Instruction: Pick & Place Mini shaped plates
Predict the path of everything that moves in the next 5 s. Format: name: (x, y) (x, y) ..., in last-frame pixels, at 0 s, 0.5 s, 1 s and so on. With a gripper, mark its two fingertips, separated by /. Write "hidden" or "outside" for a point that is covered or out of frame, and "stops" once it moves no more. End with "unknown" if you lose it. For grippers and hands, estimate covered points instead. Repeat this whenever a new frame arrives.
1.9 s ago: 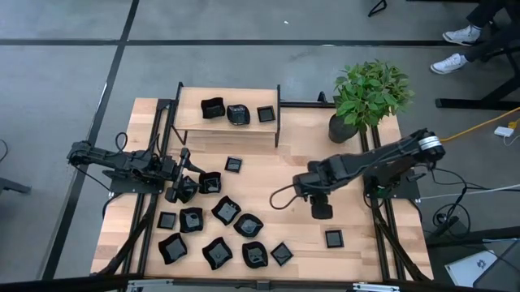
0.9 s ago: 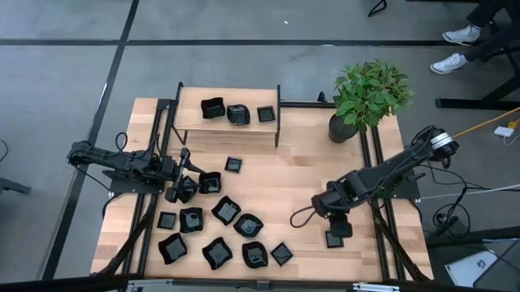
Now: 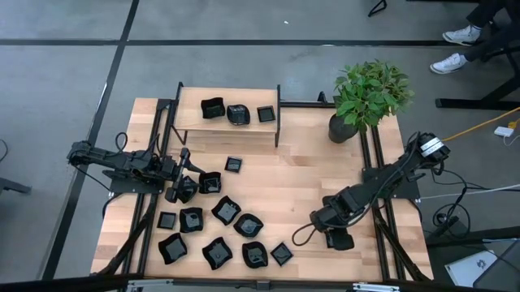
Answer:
small black square plate: (334, 238) (334, 238) (334, 238) (333, 239) (332, 239) (325, 234) (315, 228) (297, 218) (282, 204) (271, 185) (263, 164)
robot's right gripper: (332, 237)/(330, 230) (330, 238)/(328, 232) (330, 237)/(329, 232) (329, 236)/(329, 235) (327, 234)/(327, 234) (323, 229)/(323, 229) (314, 223)/(314, 223) (295, 212)/(295, 212) (281, 197)/(281, 197) (270, 177)/(270, 177) (265, 156)/(265, 156)

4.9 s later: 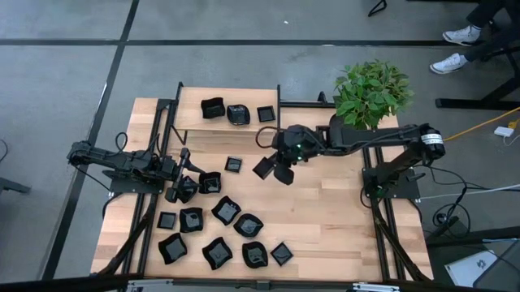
small black square plate: (263, 168) (263, 146) (263, 124) (265, 111) (265, 114) (265, 110) (265, 108) (265, 110) stops
robot's right gripper: (266, 160)/(266, 160) (264, 134)/(264, 134) (268, 110)/(268, 110) (273, 105)/(273, 105) (271, 110)/(272, 110) (270, 107)/(270, 107) (271, 103)/(271, 103) (270, 105)/(273, 104) (269, 105)/(273, 103) (271, 109)/(274, 108) (270, 111)/(272, 110)

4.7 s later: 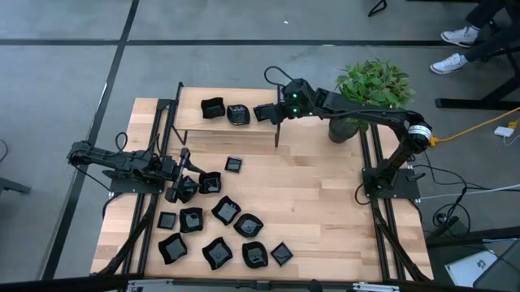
robot's right gripper: (271, 109)/(274, 108) (270, 109)/(271, 108) (269, 105)/(269, 105) (269, 105)/(269, 104) (268, 107)/(268, 107) (265, 110)/(268, 108) (263, 112)/(267, 109) (264, 114)/(267, 111) (257, 139)/(260, 134) (259, 173)/(260, 166) (267, 193)/(267, 187)

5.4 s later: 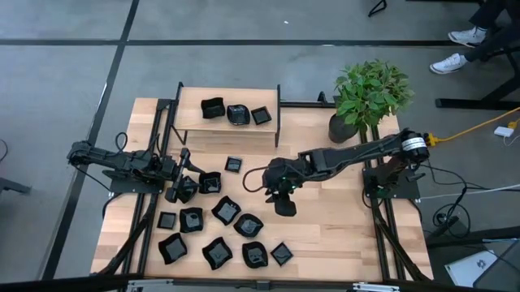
black rounded dish: (249, 225) (249, 225) (249, 225) (249, 225) (249, 224) (250, 226) (252, 224) (252, 217) (251, 209) (249, 196) (248, 177)
robot's right gripper: (265, 202)/(265, 195) (261, 210)/(260, 204) (258, 219)/(258, 213) (254, 220)/(255, 214) (254, 221)/(255, 215) (254, 219)/(254, 218) (256, 217)/(256, 217) (256, 207)/(256, 207) (255, 199)/(255, 199) (255, 188)/(255, 188) (253, 172)/(253, 172)

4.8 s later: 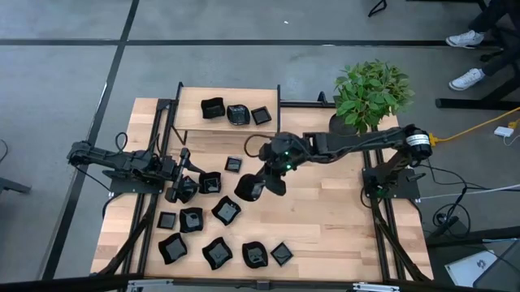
black rounded dish: (249, 187) (247, 162) (245, 138) (243, 113) (241, 112) stops
robot's right gripper: (254, 178)/(254, 178) (252, 159)/(252, 159) (251, 127)/(251, 127) (253, 108)/(254, 108) (247, 106)/(247, 106) (249, 107)/(250, 107) (249, 107)/(250, 107) (248, 108)/(251, 107) (245, 111)/(251, 109) (242, 124)/(247, 119) (245, 148)/(248, 141)

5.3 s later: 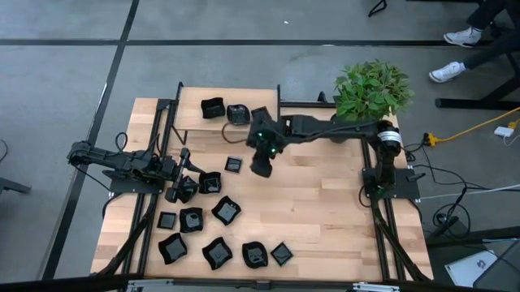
robot's right gripper: (250, 166)/(252, 158) (259, 194)/(259, 185) (277, 215)/(274, 206) (280, 227)/(275, 218) (281, 241)/(273, 234) (285, 255)/(277, 248) (281, 253)/(274, 247) (277, 248)/(270, 242) (276, 253)/(269, 246) (274, 251)/(270, 247) (276, 248)/(276, 248)

